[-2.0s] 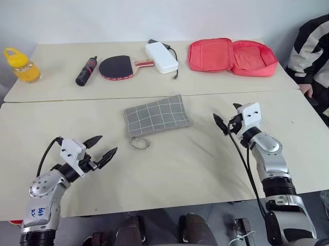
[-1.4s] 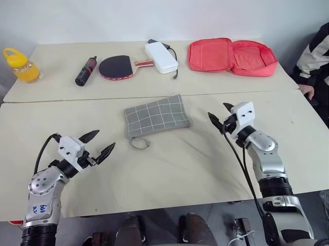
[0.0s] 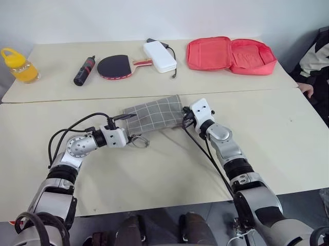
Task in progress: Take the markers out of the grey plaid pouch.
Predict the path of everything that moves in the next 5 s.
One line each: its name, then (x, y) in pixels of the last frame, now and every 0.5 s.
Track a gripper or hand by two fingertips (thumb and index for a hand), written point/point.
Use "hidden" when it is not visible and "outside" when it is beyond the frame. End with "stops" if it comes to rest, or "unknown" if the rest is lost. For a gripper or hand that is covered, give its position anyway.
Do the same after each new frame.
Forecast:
grey plaid pouch: (155, 116) (155, 112) (159, 113) (164, 115) (166, 110) (165, 110) (164, 113) (164, 116) (176, 117) (178, 118) (176, 119)
left gripper: (137, 115)/(141, 135) (138, 119)/(137, 127) (142, 120)/(141, 125) (147, 120)/(146, 125) (144, 112)/(148, 124) (142, 107)/(148, 120) (143, 117)/(144, 120) (145, 117)/(146, 120) (158, 125)/(157, 129) (161, 126)/(160, 130) (158, 126)/(157, 130)
right gripper: (181, 121)/(183, 108) (181, 118)/(183, 107) (177, 112)/(179, 105) (174, 123)/(174, 113) (175, 117)/(174, 110) (176, 115)/(175, 109) (175, 116)/(174, 111) (174, 124)/(177, 111) (175, 145)/(178, 134) (164, 138)/(168, 132) (176, 136)/(179, 132)
human hand: (301, 93)/(310, 98) (299, 92)/(308, 97) (300, 91)/(308, 96) (298, 90)/(306, 95) (298, 91)/(306, 95) (298, 91)/(306, 95) (298, 91)/(306, 95) (298, 91)/(306, 96) (308, 96)/(315, 101) (310, 97)/(317, 102) outside

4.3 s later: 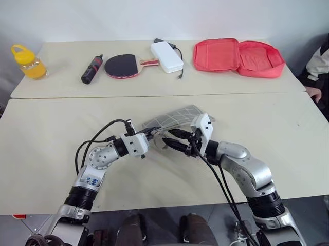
grey plaid pouch: (178, 118) (178, 119) (171, 118) (166, 117) (168, 115) (168, 117) (168, 117) (173, 120) (179, 122) (188, 129) (192, 133)
left gripper: (161, 127)/(160, 131) (160, 126)/(159, 130) (153, 126)/(152, 130) (148, 125)/(147, 130) (148, 121)/(150, 125) (149, 122)/(150, 125) (150, 122)/(151, 126) (155, 125)/(157, 129) (157, 127)/(159, 131) (166, 134)/(168, 137) (171, 139)/(172, 142)
right gripper: (162, 139)/(168, 131) (168, 137)/(170, 135) (189, 135)/(194, 128) (208, 129)/(215, 118) (170, 121)/(171, 118) (171, 120)/(172, 118) (167, 122)/(167, 120) (167, 127)/(172, 119) (169, 128)/(174, 120) (178, 134)/(182, 126) (180, 139)/(182, 132)

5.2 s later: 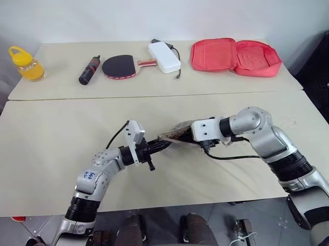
grey plaid pouch: (191, 133) (191, 135) (190, 135) (187, 133) (184, 130) (183, 130) (183, 128) (186, 126) (189, 127) (195, 131) (192, 131)
black marker with red cap: hidden hidden (197, 126) (205, 111) (233, 121) (234, 121) (233, 121) hidden hidden hidden hidden
left gripper: (171, 140)/(172, 142) (170, 139)/(171, 142) (167, 138)/(169, 141) (164, 137)/(165, 140) (160, 139)/(162, 141) (161, 139)/(163, 141) (162, 138)/(163, 140) (163, 134)/(165, 136) (166, 132)/(168, 134) (173, 135)/(174, 137) (171, 135)/(172, 137)
right gripper: (178, 139)/(179, 133) (181, 139)/(181, 134) (192, 129)/(192, 123) (209, 117)/(211, 110) (236, 124)/(236, 120) (235, 124)/(237, 115) (216, 116)/(218, 105) (190, 125)/(191, 122) (186, 128)/(187, 124) (193, 131)/(193, 126) (180, 135)/(181, 130)

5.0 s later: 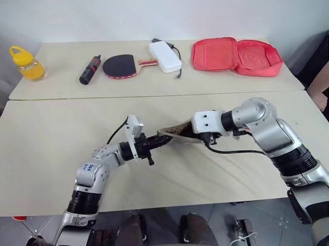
grey plaid pouch: (192, 131) (199, 132) (190, 138) (190, 134) (187, 133) (184, 133) (190, 135) (192, 145) (190, 138) (188, 139) (191, 134)
left gripper: (171, 135)/(172, 137) (181, 134)/(182, 137) (169, 132)/(171, 135) (172, 136)/(173, 139) (169, 135)/(170, 138) (169, 136)/(170, 138) (171, 141)/(173, 143) (171, 142)/(172, 145) (171, 136)/(172, 139) stops
right gripper: (180, 135)/(181, 130) (195, 133)/(197, 126) (179, 140)/(180, 132) (180, 140)/(180, 133) (177, 138)/(178, 131) (175, 138)/(175, 133) (181, 139)/(182, 133) (184, 147)/(184, 140) (181, 142)/(182, 134) (175, 142)/(176, 137) (182, 138)/(183, 133)

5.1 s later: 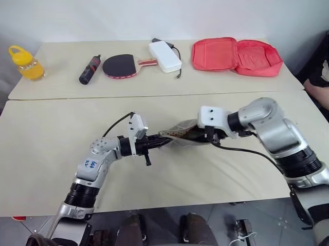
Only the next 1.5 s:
grey plaid pouch: (192, 133) (173, 121) (137, 104) (145, 113)
green highlighter: hidden (194, 125) (217, 133) (207, 136)
left gripper: (171, 137)/(172, 139) (154, 122)/(156, 125) (121, 112)/(123, 115) (129, 120)/(139, 136)
right gripper: (184, 137)/(185, 133) (196, 131)/(197, 119) (216, 139)/(220, 129) (206, 146)/(211, 127)

